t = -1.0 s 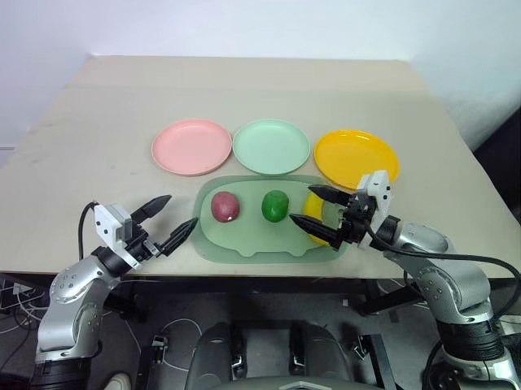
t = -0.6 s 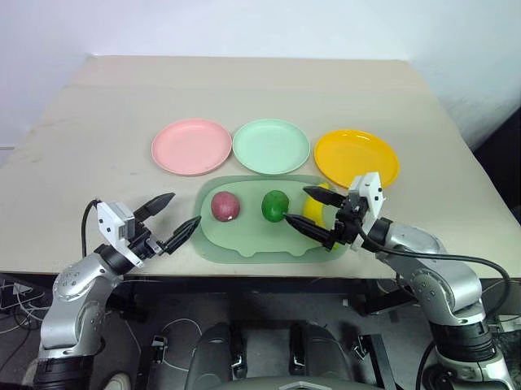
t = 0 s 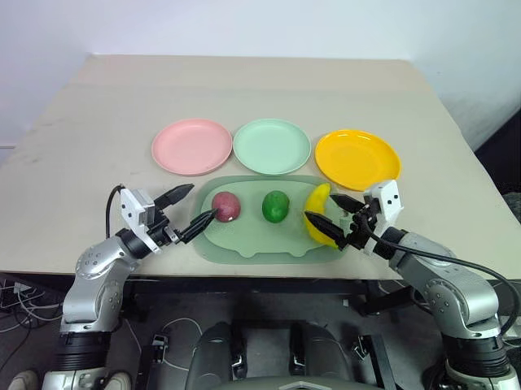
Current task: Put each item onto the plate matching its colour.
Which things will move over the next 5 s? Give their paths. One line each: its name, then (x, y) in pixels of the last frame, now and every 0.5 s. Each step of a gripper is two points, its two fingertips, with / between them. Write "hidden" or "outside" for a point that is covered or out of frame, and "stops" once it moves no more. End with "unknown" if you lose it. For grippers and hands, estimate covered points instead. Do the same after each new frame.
yellow banana: (316, 213) (316, 213) (313, 205) (321, 145) (337, 138) (340, 154) (337, 152) stops
green lime: (275, 206) (275, 206) (275, 206) (274, 206) (274, 206) (270, 206) (267, 206) (267, 206) (265, 206) (264, 186) (259, 156)
left gripper: (195, 185)/(218, 209) (196, 197)/(217, 221) (198, 198)/(217, 223) (196, 199)/(216, 224) (197, 199)/(219, 224) (196, 201)/(218, 226) (197, 194)/(220, 220) (197, 192)/(220, 218) (197, 192)/(220, 218) (195, 191)/(219, 215) (189, 190)/(213, 214)
right gripper: (330, 195)/(304, 212) (327, 217)/(303, 231) (325, 219)/(309, 229) (335, 163)/(314, 174) (348, 152)/(331, 160) (352, 158)/(327, 171) (327, 168)/(302, 182) (289, 190)/(267, 196) (270, 199)/(255, 203) (264, 183)/(253, 188) (263, 151)/(248, 156)

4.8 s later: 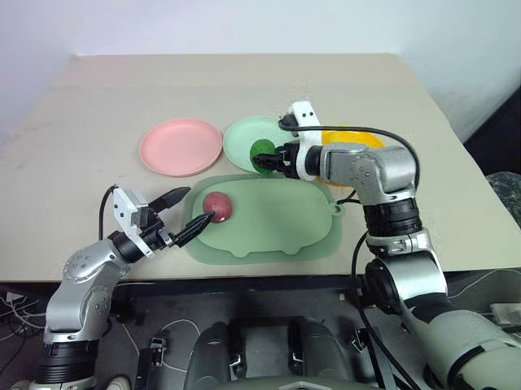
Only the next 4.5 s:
reddish-purple passion fruit: (217, 207) (212, 208) (215, 208) (217, 207) (219, 206) (220, 206) (195, 176) (180, 156) (183, 158) (186, 160)
left gripper: (191, 188)/(215, 212) (185, 193)/(209, 217) (188, 189)/(213, 211) (190, 185)/(216, 205) (199, 180)/(224, 197) (218, 186)/(238, 202) (193, 157)/(215, 169) (174, 139)/(197, 145) (177, 138)/(204, 145) (168, 153)/(197, 169)
right gripper: (265, 154)/(252, 158) (261, 146)/(243, 153) (279, 159)/(258, 172) (297, 173)/(273, 191) (308, 179)/(283, 198) (321, 176)/(293, 195) (323, 177)/(295, 195) (319, 176)/(291, 194) (317, 176)/(290, 194) (316, 180)/(290, 199)

